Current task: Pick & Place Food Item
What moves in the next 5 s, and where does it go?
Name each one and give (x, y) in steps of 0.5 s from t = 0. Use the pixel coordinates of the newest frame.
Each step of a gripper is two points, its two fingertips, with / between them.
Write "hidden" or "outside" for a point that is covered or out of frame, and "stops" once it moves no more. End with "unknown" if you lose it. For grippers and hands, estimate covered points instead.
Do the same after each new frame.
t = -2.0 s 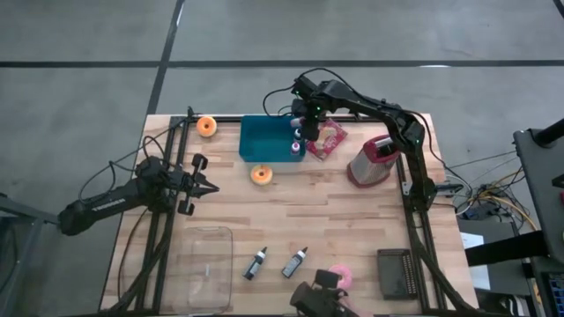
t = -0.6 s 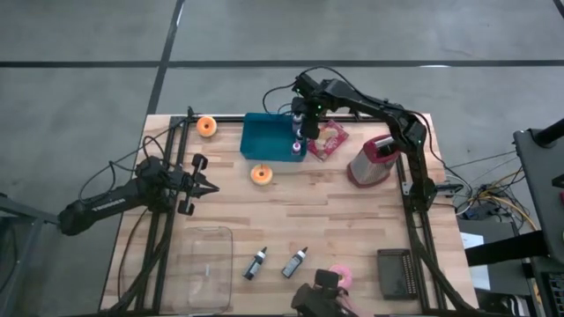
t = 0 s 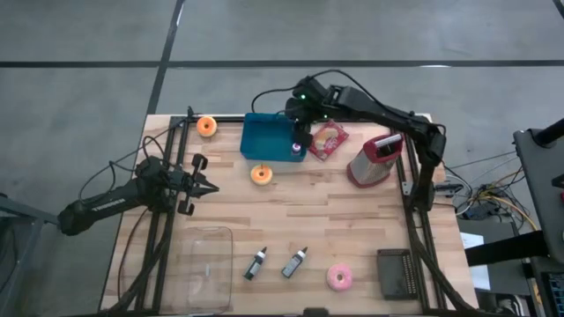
robot's right gripper: (289, 124)/(291, 117) (266, 155)/(268, 148) (267, 199)/(267, 191) (284, 230)/(280, 223) (271, 243)/(266, 237) (269, 252)/(261, 246) (269, 253)/(260, 246) (265, 257)/(256, 252) stops

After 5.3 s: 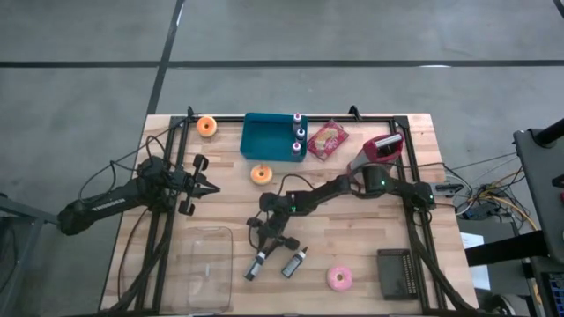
small dark bottle with white cap: (256, 265) (255, 228) (268, 184) (278, 161) (285, 144) (285, 141) (284, 144) (283, 147) (283, 148) (286, 148) hidden
robot's right gripper: (263, 257)/(258, 254) (262, 223)/(258, 219) (283, 177)/(280, 170) (290, 155)/(289, 149) (293, 143)/(292, 137) (292, 139)/(291, 134) (290, 143)/(289, 137) (290, 146)/(289, 140) (289, 146)/(288, 140) (289, 146)/(287, 138) (278, 140)/(276, 131)

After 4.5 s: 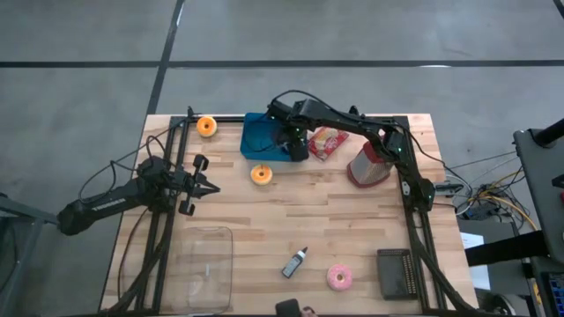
robot's right gripper: (288, 146)/(286, 137) (277, 140)/(275, 131) (268, 151)/(267, 141) (250, 167)/(250, 159) (248, 186)/(247, 178) (299, 213)/(296, 202) (318, 238)/(311, 228) (311, 255)/(303, 247) (308, 258)/(299, 251) (305, 257)/(297, 250) (302, 258)/(295, 250)

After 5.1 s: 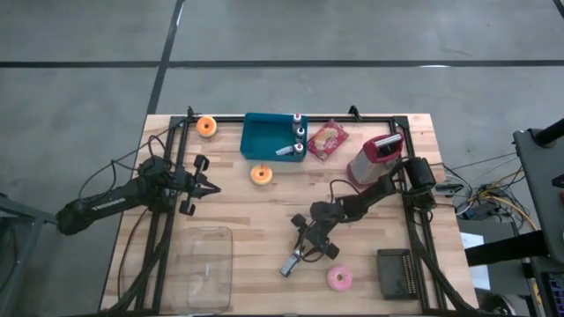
small dark bottle with white cap: (292, 262) (290, 262) (289, 261) (285, 242) (281, 201) (280, 172) (279, 142) (279, 138) (279, 141) (280, 140) (283, 136)
robot's right gripper: (302, 257)/(294, 250) (299, 256)/(295, 252) (299, 256)/(295, 252) (296, 248)/(292, 243) (293, 194)/(293, 188) (288, 160)/(289, 154) (287, 136)/(288, 131) (286, 135)/(287, 130) (285, 142)/(286, 137) (288, 146)/(289, 139) (287, 147)/(289, 138)

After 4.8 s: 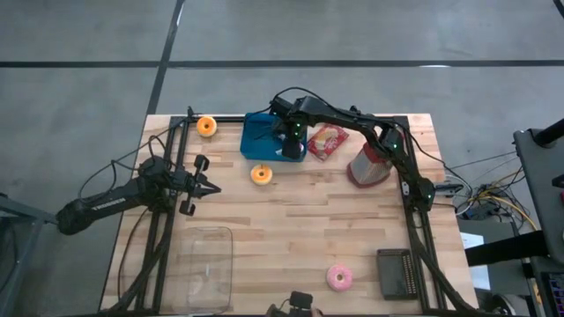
robot's right gripper: (288, 147)/(289, 139) (287, 139)/(288, 130) (283, 125)/(285, 116) (272, 155)/(273, 145) (260, 198)/(259, 189) (239, 206)/(239, 195) (257, 208)/(257, 197) (280, 220)/(281, 210) (294, 228)/(295, 218) (318, 242)/(321, 233) (337, 255)/(343, 248)

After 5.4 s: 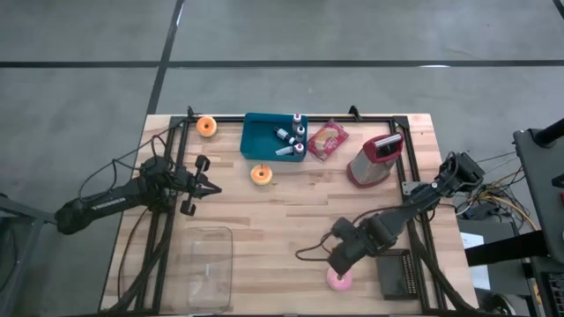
robot's right gripper: (340, 253)/(346, 246) (324, 191)/(331, 182) (322, 173)/(327, 161) (327, 168)/(329, 156) (324, 166)/(325, 154) (324, 162)/(325, 151) (321, 161)/(321, 151) (322, 158)/(323, 151) (323, 154)/(323, 154) (320, 153)/(320, 153) (320, 147)/(320, 147)

